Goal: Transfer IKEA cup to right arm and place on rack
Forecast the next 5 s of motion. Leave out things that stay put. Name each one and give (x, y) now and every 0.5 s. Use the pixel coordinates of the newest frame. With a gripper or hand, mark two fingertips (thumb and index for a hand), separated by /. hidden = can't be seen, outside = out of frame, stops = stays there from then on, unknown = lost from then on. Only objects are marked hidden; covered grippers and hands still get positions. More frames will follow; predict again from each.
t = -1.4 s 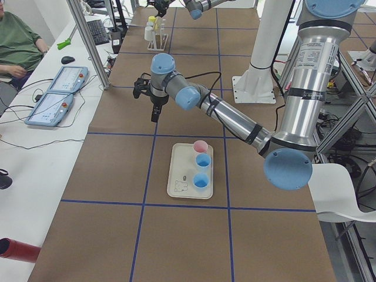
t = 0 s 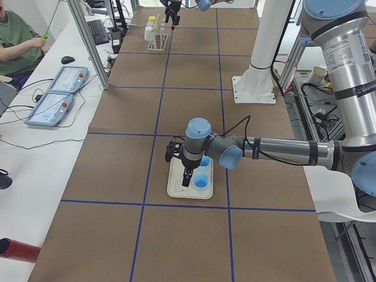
light blue cup: (201, 182) (201, 182) (201, 182) (201, 182) (203, 181) (196, 178) (189, 174) (174, 149) (155, 112) (155, 83) hidden
green-handled reacher stick: (52, 19) (40, 18) (28, 17) (24, 17) (28, 17) (27, 16) (25, 15) (23, 14) (22, 14) (28, 17) (26, 17)
hand on the left: (45, 39)/(46, 43) (30, 38)/(32, 42) (15, 37)/(18, 41) (8, 34)/(11, 38) (8, 29)/(11, 33) (11, 34)/(14, 37) (15, 39)/(19, 42) (18, 42)/(23, 45) (22, 43)/(26, 46) (14, 37)/(17, 40) (16, 37)/(20, 41)
hand on the right: (44, 49)/(48, 51) (32, 38)/(32, 39) (19, 28)/(16, 27) (14, 22)/(10, 21) (16, 21)/(12, 20) (18, 21)/(13, 19) (19, 22)/(15, 19) (20, 22)/(15, 19) (21, 22)/(16, 19) (17, 25)/(13, 22) (18, 25)/(13, 22)
robot's left gripper: (185, 185)/(189, 168) (193, 191)/(196, 174) (197, 195)/(201, 178) (200, 193)/(202, 182) (201, 189)/(202, 184) (201, 185)/(201, 185) (194, 180)/(194, 180) (168, 153)/(168, 153) (157, 115)/(157, 115) (158, 85)/(158, 84) (166, 68)/(166, 67)
robot's right gripper: (173, 30)/(167, 24) (175, 32)/(169, 26) (176, 32)/(170, 26) (176, 32)/(170, 26) (176, 32)/(170, 26) (175, 33)/(169, 26) (175, 32)/(169, 26) (173, 32)/(166, 26) (172, 37)/(165, 30) (171, 47)/(163, 39) (173, 53)/(163, 45)

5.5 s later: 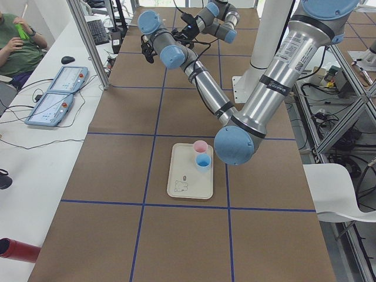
green-handled reacher stick: (24, 17) (25, 13) (24, 15) (23, 17) (26, 18) (30, 16) (24, 13) (19, 10) stops
hand on the left: (21, 39)/(23, 42) (24, 37)/(28, 41) (22, 36)/(27, 40) (21, 36)/(25, 39) (17, 34)/(21, 38) (14, 32)/(17, 37) (15, 33)/(19, 37) (17, 33)/(20, 38) (18, 34)/(21, 39) stops
hand on the right: (19, 23)/(13, 22) (21, 24)/(17, 21) (20, 24)/(16, 21) (19, 25)/(15, 21) (18, 24)/(14, 21) (18, 23)/(13, 20) (18, 21)/(14, 17) stops
robot's left gripper: (178, 59)/(177, 58) (181, 55)/(181, 55) (181, 54)/(181, 53) (181, 53)/(181, 52) (182, 52)/(182, 52) (183, 52)/(183, 52) stops
robot's right gripper: (177, 56)/(167, 47) (183, 58)/(172, 49) (188, 60)/(176, 51) stops

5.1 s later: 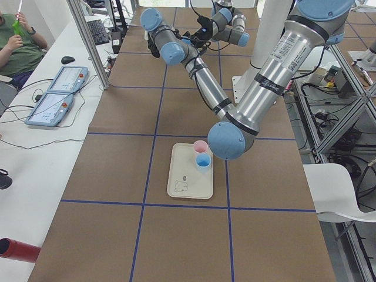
light blue cup: (184, 42) (184, 43) (184, 43) hidden hidden hidden hidden (156, 14) (159, 14) (161, 15) (161, 20)
green-handled reacher stick: (20, 10) (24, 11) (28, 13) (30, 14) (33, 14) (34, 16) (35, 18) stops
hand on the left: (19, 36)/(23, 40) (17, 33)/(20, 37) (14, 30)/(18, 34) (13, 29)/(16, 33) stops
hand on the right: (19, 20)/(15, 15) (17, 21)/(13, 16) (15, 21)/(11, 18) (15, 23)/(10, 19) (16, 24)/(11, 20) stops
robot's left gripper: (185, 52)/(185, 52) (185, 52)/(185, 51) (187, 56)/(183, 45) (182, 58)/(177, 41) (168, 68)/(164, 51) (159, 92)/(159, 77) (156, 115)/(160, 100) (158, 121)/(162, 106) (159, 123)/(163, 108) (160, 125)/(164, 110) (161, 126)/(164, 110)
robot's right gripper: (188, 59)/(179, 50) (188, 58)/(179, 50) (187, 58)/(179, 51) (186, 57)/(178, 49) (178, 51)/(171, 42) (166, 44)/(159, 36) (162, 31)/(155, 24) (161, 12)/(153, 8) (162, 3)/(155, 4) (163, 6)/(157, 10) (162, 12)/(156, 16)

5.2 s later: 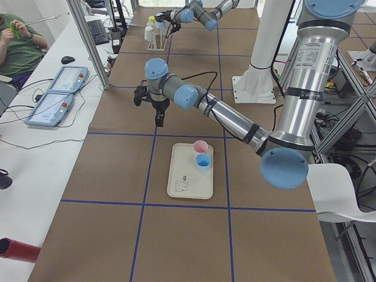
light blue cup: (160, 22) (161, 24) (161, 28) (161, 32) stops
green-handled reacher stick: (38, 21) (40, 18) (33, 15) (20, 12) (16, 11) (16, 10) (18, 10) (27, 14) (35, 19) (34, 18) (25, 13)
hand on the left: (11, 30)/(14, 33) (18, 33)/(20, 36) (20, 34)/(23, 37) (21, 32)/(24, 36) (21, 32)/(25, 36) (21, 32)/(25, 36) (21, 32)/(24, 36) (18, 31)/(22, 35) (16, 30)/(20, 34) (17, 31)/(20, 35) (20, 34)/(23, 38)
hand on the right: (16, 27)/(11, 23) (23, 27)/(18, 23) (24, 26)/(19, 22) (20, 24)/(16, 20) stops
robot's left gripper: (161, 126)/(164, 110) (163, 125)/(166, 110) (163, 125)/(166, 109) (163, 125)/(166, 110) (163, 125)/(166, 110) (161, 128)/(165, 112) (162, 146)/(169, 131) (165, 151)/(172, 136) (178, 171)/(184, 156) (193, 176)/(197, 160) (199, 175)/(202, 160)
robot's right gripper: (162, 14)/(156, 18) (162, 16)/(156, 20) (162, 18)/(156, 22) (162, 19)/(156, 23) (162, 19)/(155, 23) (163, 21)/(154, 22) (170, 31)/(159, 24) (173, 40)/(165, 30) (174, 44)/(168, 34) (177, 45)/(172, 37) (179, 46)/(174, 39)

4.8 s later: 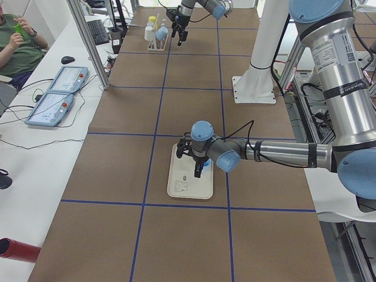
blue cup: (203, 162) (203, 163) (203, 163) (203, 163) (202, 162) (193, 158) (177, 138) (167, 116) hidden hidden hidden
green-handled reacher stick: (25, 13) (25, 13) (25, 13) (29, 14) (33, 14) (28, 14) (23, 13) (24, 14) (22, 15) (24, 17) (24, 17)
robot's left gripper: (198, 175)/(202, 159) (199, 175)/(202, 164) (200, 171)/(201, 167) (201, 168)/(201, 165) (201, 167)/(201, 166) (195, 166)/(196, 166) (174, 145)/(174, 144) (167, 107)/(167, 106) (170, 76)/(170, 76) (171, 62)/(171, 62) (169, 57)/(169, 57)
robot's right gripper: (179, 46)/(173, 39) (180, 47)/(174, 39) (180, 47)/(174, 39) (180, 47)/(174, 40) (180, 48)/(174, 40) (180, 48)/(174, 40) (174, 49)/(167, 42) (171, 50)/(164, 43) (172, 59)/(164, 51) (177, 65)/(167, 57) (184, 67)/(174, 58)

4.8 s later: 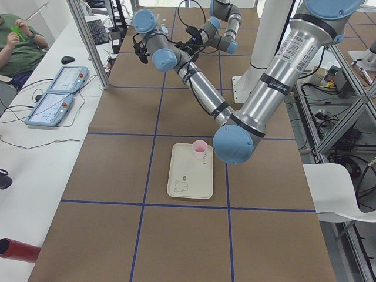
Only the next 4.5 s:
green-handled reacher stick: (29, 19) (14, 13) (28, 15) (28, 15) (23, 13) (20, 13) (17, 14) (20, 15) (23, 16) (27, 17)
robot's left gripper: (169, 58)/(169, 58) (169, 56)/(169, 55) (174, 56)/(173, 56) (176, 56)/(175, 56) stops

